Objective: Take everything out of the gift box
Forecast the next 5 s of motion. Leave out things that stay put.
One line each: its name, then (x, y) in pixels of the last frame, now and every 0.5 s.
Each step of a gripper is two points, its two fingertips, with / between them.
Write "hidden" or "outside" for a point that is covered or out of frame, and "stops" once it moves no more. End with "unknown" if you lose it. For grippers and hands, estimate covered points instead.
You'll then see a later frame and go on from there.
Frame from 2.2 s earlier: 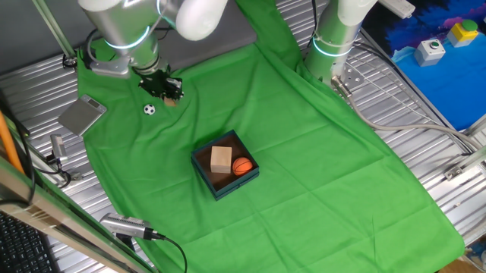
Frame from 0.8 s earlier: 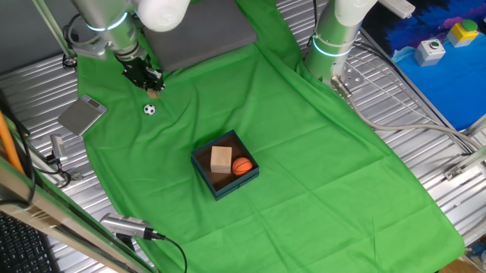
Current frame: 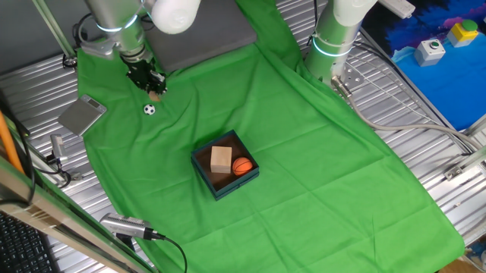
small wooden cube: (155, 96) (161, 106) (162, 108) (162, 108) (162, 108) (162, 108) hidden hidden hidden hidden hidden
gripper: (160, 97)/(152, 95) (161, 97)/(150, 94) (160, 89)/(149, 87) (165, 97)/(159, 95) (164, 98)/(164, 97) (163, 98)/(163, 98) (170, 112)/(170, 112) (183, 133)/(183, 133) (186, 136)/(186, 136) (186, 136)/(186, 136) (202, 151)/(202, 151)

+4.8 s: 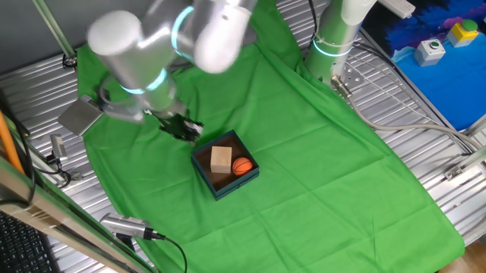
large wooden cube: (221, 159) (221, 159) (221, 159) (221, 159) (221, 159) (221, 159) (220, 160) (218, 160) (218, 157) (213, 152) (199, 139)
gripper: (188, 139)/(188, 139) (205, 153)/(205, 153) (213, 154)/(212, 154) (217, 155)/(209, 154) (228, 155)/(206, 152) (233, 157)/(202, 151) (231, 159)/(205, 155) (230, 161)/(206, 156) (227, 160)/(209, 155) (226, 154)/(208, 150) (210, 141)/(192, 138)

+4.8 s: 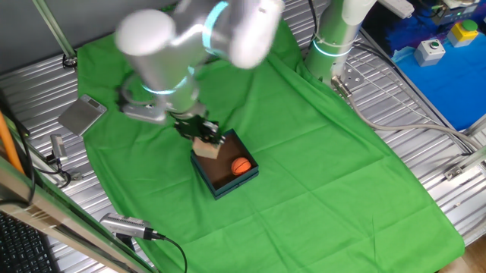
large wooden cube: (207, 146) (188, 128) (181, 124) (181, 125) (181, 125) (176, 117) (167, 104) (160, 94) (162, 91) (170, 89) (170, 92)
gripper: (212, 142)/(194, 139) (196, 126)/(177, 125) (188, 123)/(170, 122) (188, 124)/(170, 121) (188, 124)/(171, 119) (184, 119)/(168, 115) (172, 101)/(155, 99) (166, 92)/(150, 91) (168, 88)/(152, 87) (177, 87)/(161, 86) (177, 90)/(161, 89)

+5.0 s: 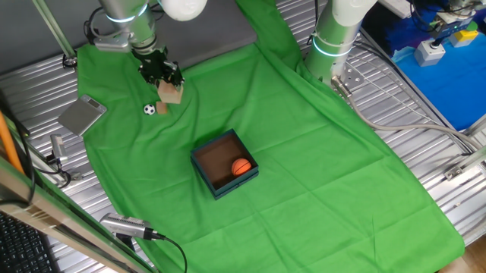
large wooden cube: (170, 92) (173, 93) (172, 96) (170, 97) (166, 98) (169, 103) stops
gripper: (177, 90)/(161, 89) (180, 92)/(164, 90) (180, 95)/(164, 93) (172, 96)/(155, 95) (172, 96)/(156, 95) (174, 96)/(152, 95) (170, 99)/(153, 97) (171, 114)/(164, 112) (175, 122)/(173, 122) stops

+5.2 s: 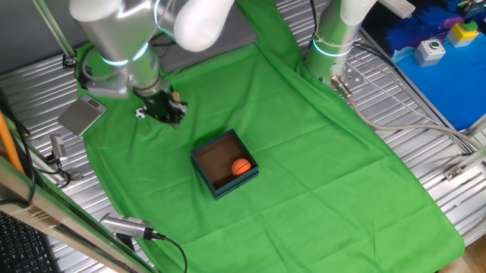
gripper: (179, 130)/(179, 130) (199, 147)/(199, 147) (210, 154)/(210, 154) (210, 154)/(210, 154) (211, 154)/(211, 154) (235, 161)/(222, 160) (247, 162)/(223, 158) (242, 163)/(221, 160) (235, 162)/(230, 162) (235, 162)/(232, 162) (245, 164)/(229, 163)

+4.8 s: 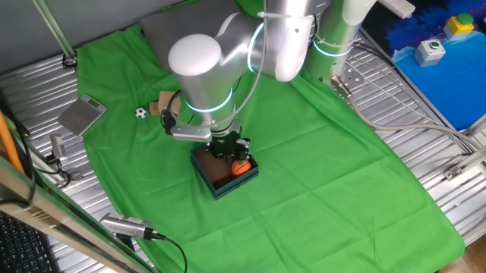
orange mini basketball: (241, 168) (241, 168) (240, 168) (238, 167) (235, 162) (219, 148) (216, 146) (216, 146) (216, 145) (213, 154) (215, 178)
gripper: (239, 162)/(230, 161) (247, 166)/(228, 164) (248, 167)/(229, 164) (247, 169)/(230, 167) (241, 163)/(227, 161) (224, 147)/(210, 147) (221, 144)/(207, 144) (221, 145)/(206, 144) (221, 145)/(207, 143) (203, 135)/(190, 134) (182, 127)/(180, 127)

